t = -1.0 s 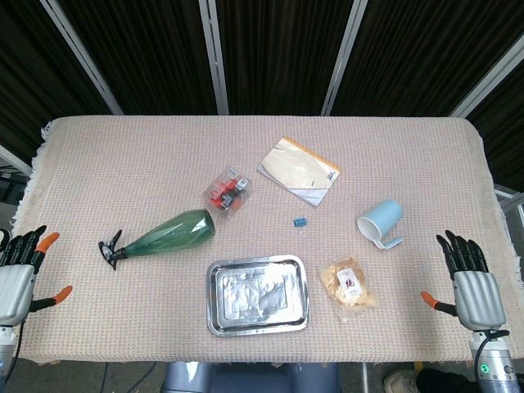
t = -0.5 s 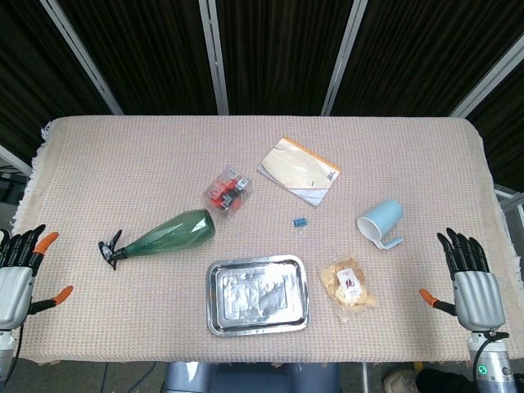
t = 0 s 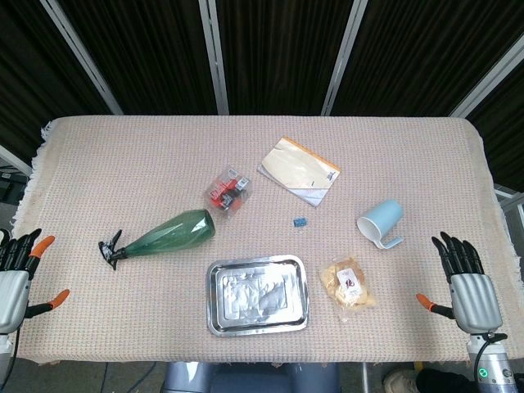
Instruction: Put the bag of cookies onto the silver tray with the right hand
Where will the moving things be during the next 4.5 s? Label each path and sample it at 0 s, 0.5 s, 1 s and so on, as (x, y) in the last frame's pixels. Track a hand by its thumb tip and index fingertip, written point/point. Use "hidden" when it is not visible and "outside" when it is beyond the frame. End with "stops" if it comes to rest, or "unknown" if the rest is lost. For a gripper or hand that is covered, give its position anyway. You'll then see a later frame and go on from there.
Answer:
bag of cookies: (347, 287) (347, 287) (347, 287) (347, 287) (346, 288) (339, 290) (298, 291) (268, 295) (274, 287) (277, 287)
right hand: (417, 295)/(432, 237) (389, 306)/(388, 247) (362, 313)/(345, 258) (352, 315)/(327, 264) (347, 312)/(322, 267) (337, 308)/(318, 279) (299, 308)/(276, 279) (272, 310)/(242, 274) (296, 290)/(273, 243) (355, 273)/(342, 225)

